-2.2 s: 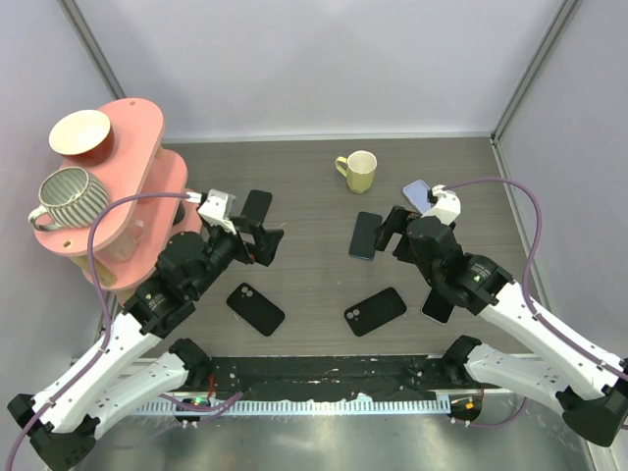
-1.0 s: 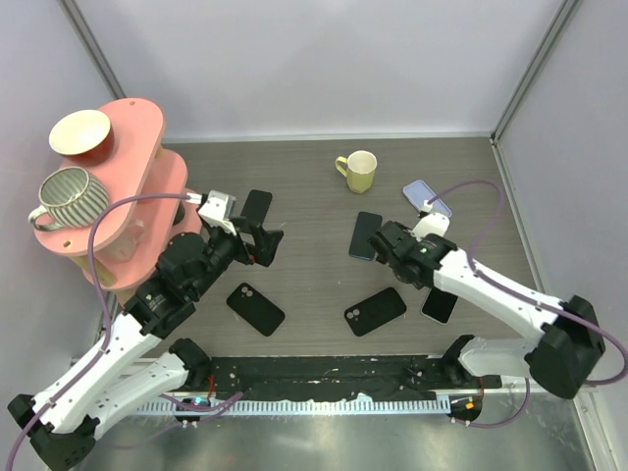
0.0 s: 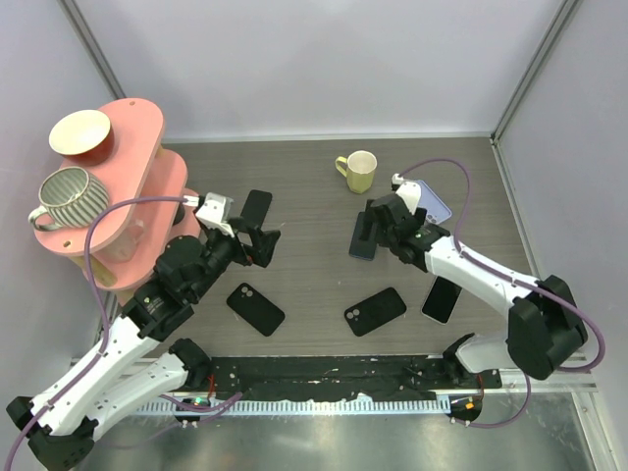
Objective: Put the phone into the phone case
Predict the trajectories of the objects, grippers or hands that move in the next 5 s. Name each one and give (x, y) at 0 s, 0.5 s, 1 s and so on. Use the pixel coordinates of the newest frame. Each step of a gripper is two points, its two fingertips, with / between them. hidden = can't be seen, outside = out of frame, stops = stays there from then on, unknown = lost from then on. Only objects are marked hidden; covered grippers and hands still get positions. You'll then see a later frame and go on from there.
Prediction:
dark phone with blue edge: (365, 235) (365, 235) (365, 235) (366, 235) (375, 241) (387, 250) stops
black phone case: (255, 309) (255, 309) (255, 309) (255, 309) (255, 309) (255, 309) (255, 309) (256, 309) (271, 303) (293, 294) (303, 290)
robot's left gripper: (245, 219)/(279, 230) (242, 219)/(276, 230) (242, 218)/(276, 230) (243, 219)/(277, 230) (243, 242)/(274, 236) (251, 291)/(270, 281) (261, 296)/(271, 291) (262, 296)/(270, 292) (275, 294)/(275, 294) (314, 283)/(314, 283) (301, 261)/(335, 259)
robot's right gripper: (369, 229)/(403, 235) (362, 230)/(393, 234) (355, 230)/(385, 234) (356, 230)/(385, 234) (365, 237)/(391, 240) (380, 245)/(406, 248) stops

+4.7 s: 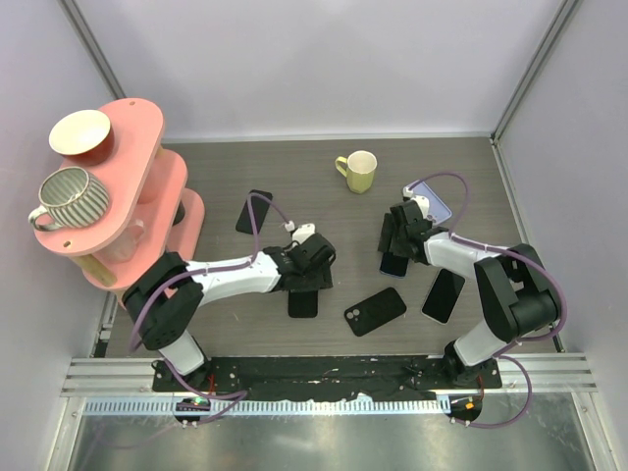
dark phone with blue edge: (397, 252) (387, 246) (365, 251) (315, 269) (305, 280) (303, 283) (304, 292) (310, 294) stops
robot's left gripper: (309, 285)/(328, 282) (282, 228)/(319, 230) (259, 229)/(296, 237) (234, 223)/(273, 230) (230, 221)/(269, 228) (230, 221)/(270, 228) (230, 221)/(269, 228) (227, 220)/(267, 226) (226, 220)/(266, 226) (227, 220)/(266, 226) (275, 246)/(284, 247)
robot's right gripper: (386, 245)/(411, 249) (377, 239)/(402, 243) (354, 246)/(377, 249) (304, 262)/(327, 265) (292, 274)/(316, 276) (291, 275)/(315, 277) (291, 287)/(317, 284) (296, 288)/(322, 285) (297, 287)/(326, 284) (299, 279)/(328, 277) (342, 268)/(353, 268)

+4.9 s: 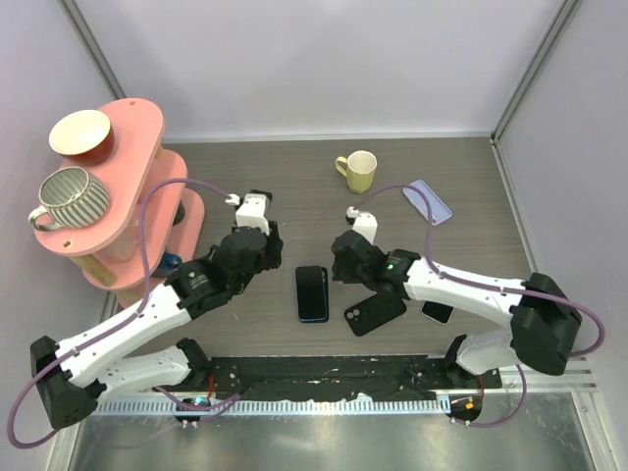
robot's left gripper: (269, 240)/(281, 241) (297, 278)/(297, 278) (297, 281)/(297, 281) (292, 277)/(292, 277) (299, 275)/(299, 275) (305, 272)/(306, 272) (291, 274)/(291, 274) (295, 275)/(295, 275) (296, 277)/(296, 277) (294, 268)/(295, 267) (283, 276)/(295, 273)
robot's right gripper: (335, 268)/(348, 268) (352, 279)/(353, 279) (340, 284)/(340, 284) (339, 285)/(339, 285) (335, 284)/(335, 284) (331, 282)/(331, 282) (331, 282)/(331, 282) (331, 282)/(331, 282) (331, 282)/(331, 282) (335, 279)/(340, 280) (326, 283)/(336, 283)

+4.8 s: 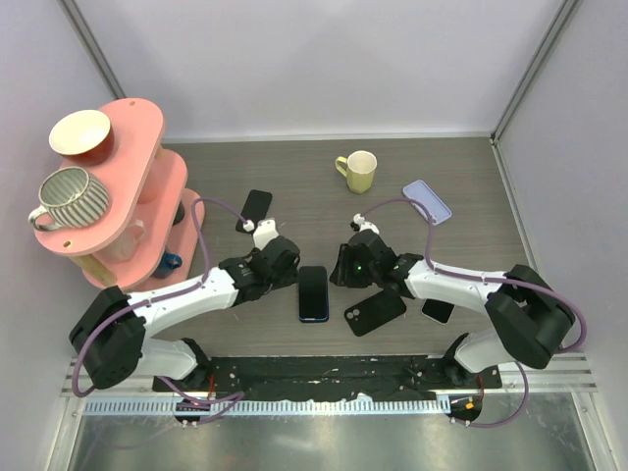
robot's left gripper: (284, 275)/(296, 271) (280, 282)/(291, 279) (285, 281)/(295, 279) (289, 283)/(296, 281) (295, 284)/(300, 283) (300, 287)/(306, 285) (301, 287)/(304, 286) (304, 288)/(306, 287) stops
robot's right gripper: (331, 279)/(341, 279) (323, 288)/(328, 288) (319, 288)/(322, 287) (325, 287)/(336, 286) (325, 291)/(339, 291) (325, 291)/(339, 292) (323, 291)/(339, 292) (315, 287)/(333, 288) (319, 283)/(335, 286) stops

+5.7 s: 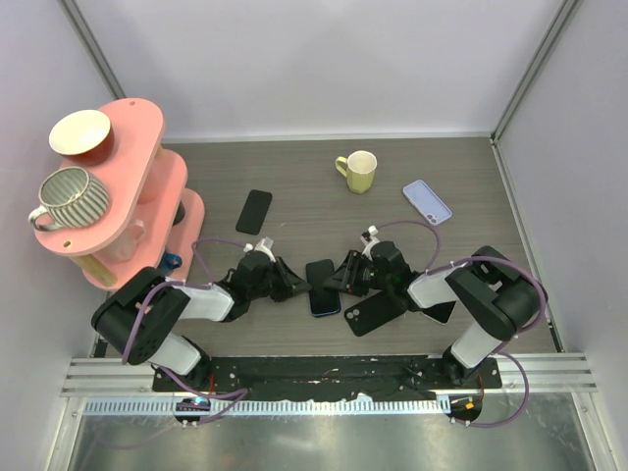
dark phone with blue edge: (323, 287) (322, 287) (324, 268) (324, 273) (324, 278) (324, 284) (325, 284) (323, 281) (321, 271) (321, 270) (324, 282)
black phone case: (323, 287) (322, 287) (324, 268) (324, 273) (324, 278) (324, 284) (325, 284) (323, 281) (321, 271) (321, 270) (324, 282)
robot's left gripper: (309, 288)/(310, 287) (308, 289)/(309, 288) (294, 270)/(311, 264) (302, 271)/(313, 268) (311, 268)/(312, 267) (307, 273)/(313, 270) (313, 269)/(313, 268) (312, 273)/(317, 271) (311, 282)/(313, 281) stops
robot's right gripper: (323, 283)/(330, 287) (323, 284)/(325, 285) (327, 266)/(327, 266) (329, 269)/(328, 270) (328, 277)/(327, 278) (327, 280)/(327, 281) (329, 280)/(328, 282) (327, 279)/(327, 280) (325, 267)/(324, 269) (324, 266)/(323, 268) (325, 276)/(325, 278)

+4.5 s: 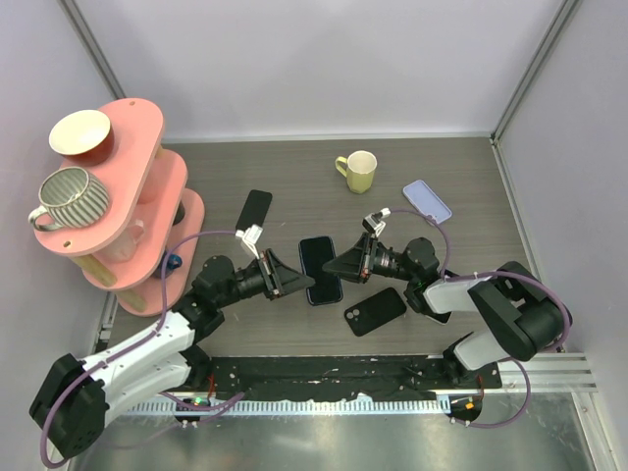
dark phone with blue edge: (321, 270) (324, 283) (326, 290) (327, 288) (328, 290) (332, 297) (332, 300) (330, 299) (330, 293) (330, 288) (331, 286)
black phone case: (321, 270) (324, 283) (326, 290) (327, 288) (328, 290) (332, 297) (332, 300) (330, 299) (330, 293) (330, 288) (331, 286)
robot's right gripper: (324, 266)/(323, 268) (326, 278)/(326, 280) (329, 289)/(329, 290) (326, 280)/(325, 283) (326, 282)/(325, 282) (328, 290)/(328, 291) (330, 291)/(329, 292) (326, 286)/(326, 287) (327, 279)/(326, 280) (327, 274)/(327, 274) (328, 264)/(328, 263)

